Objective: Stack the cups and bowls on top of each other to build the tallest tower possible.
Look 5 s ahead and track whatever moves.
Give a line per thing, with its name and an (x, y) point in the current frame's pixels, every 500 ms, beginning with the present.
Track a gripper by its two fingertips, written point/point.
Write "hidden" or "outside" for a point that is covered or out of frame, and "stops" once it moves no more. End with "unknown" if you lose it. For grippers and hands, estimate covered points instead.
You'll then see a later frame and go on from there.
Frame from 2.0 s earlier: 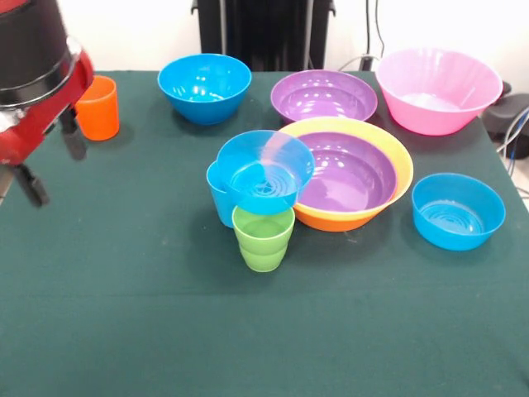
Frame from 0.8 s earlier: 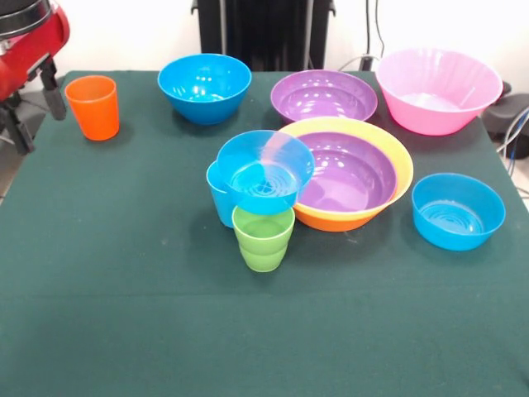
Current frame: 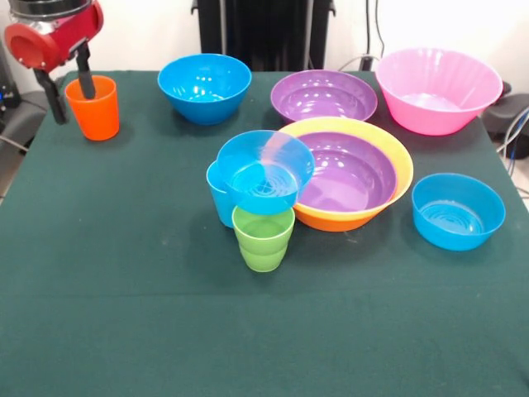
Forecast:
gripper: (90, 97)/(71, 115) (81, 64)/(63, 81) (86, 68)/(69, 85) (93, 71)/(77, 88) (90, 71)/(75, 88) (88, 76)/(73, 93) (99, 87)/(83, 104) (117, 92)/(103, 109) (115, 92)/(102, 109) (99, 91)/(86, 108) (101, 96)/(89, 113)

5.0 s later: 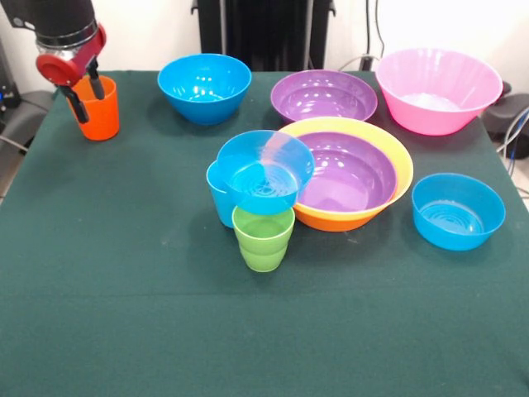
orange cup: (93, 107) (93, 107) (93, 107) (93, 107) (93, 107) (93, 107) (93, 107) (94, 107) (96, 107) (103, 108) (106, 109)
gripper: (101, 96)/(89, 113) (107, 99)/(97, 116) (106, 98)/(96, 116) (100, 88)/(89, 105) (93, 77)/(82, 95) (90, 76)/(80, 94) (79, 71)/(69, 89) (71, 68)/(60, 85) (83, 76)/(72, 93) (99, 82)/(89, 99) (106, 84)/(97, 101)

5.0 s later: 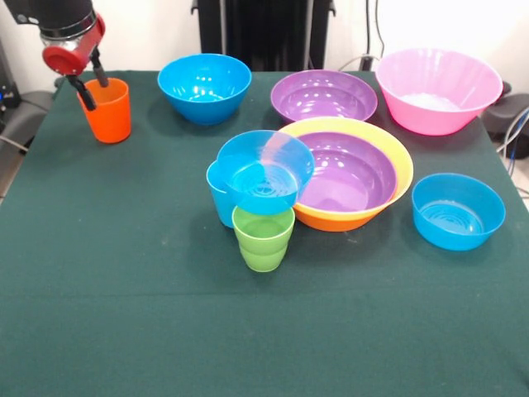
orange cup: (106, 109) (109, 106) (109, 105) (109, 105) (109, 104) (120, 97) (118, 95) (108, 83) (103, 59) (98, 36) (84, 23)
gripper: (106, 84)/(97, 101) (113, 89)/(106, 106) (113, 93)/(106, 110) (121, 102)/(116, 118) (127, 106)/(123, 118) (125, 112)/(125, 112) (124, 112)/(124, 112) (105, 100)/(105, 100) (99, 75)/(99, 75) (95, 55)/(95, 55) (66, 37)/(66, 37)

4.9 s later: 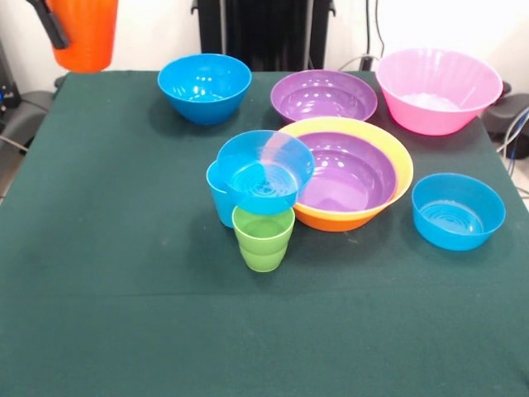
orange cup: (83, 20) (91, 37) (198, 97) (255, 129) (236, 138) (227, 136) (234, 118) (236, 118) (238, 143) (248, 150) (258, 143)
gripper: (71, 38)/(71, 38) (78, 58)/(78, 58) (179, 125)/(179, 125) (237, 160)/(237, 160) (214, 170)/(214, 170) (210, 164)/(210, 164) (218, 140)/(218, 140) (216, 141)/(216, 141) (217, 167)/(217, 167) (230, 174)/(230, 174) (240, 165)/(240, 165)

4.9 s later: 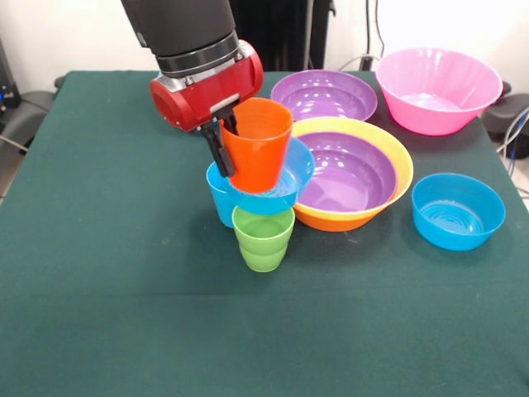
orange cup: (256, 144) (267, 138) (277, 134) (282, 133) (280, 131) (279, 131) (278, 131) (274, 131) stops
gripper: (239, 166)/(239, 166) (250, 159)/(250, 159) (262, 155)/(262, 155) (267, 154)/(267, 154) (264, 151)/(264, 151) (265, 151)/(265, 151) (264, 151)/(264, 151) (260, 151)/(260, 151) stops

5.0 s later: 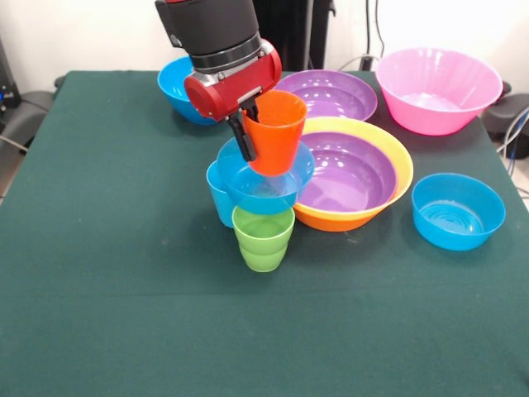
orange cup: (274, 132) (274, 132) (274, 133) (275, 135) (278, 138) (276, 138) (275, 139) (271, 141) (264, 145) (264, 146) (270, 148)
translucent blue bowl: (265, 172) (265, 172) (265, 172) (268, 169) (275, 164) stops
gripper: (259, 151)/(259, 151) (259, 151)/(259, 151) (259, 151)/(259, 151) (262, 155)/(262, 155) (263, 158)/(263, 158) (262, 158)/(262, 158) (261, 158)/(261, 158) (256, 162)/(256, 162) (249, 166)/(249, 166) (250, 168)/(250, 168) (257, 171)/(257, 171)

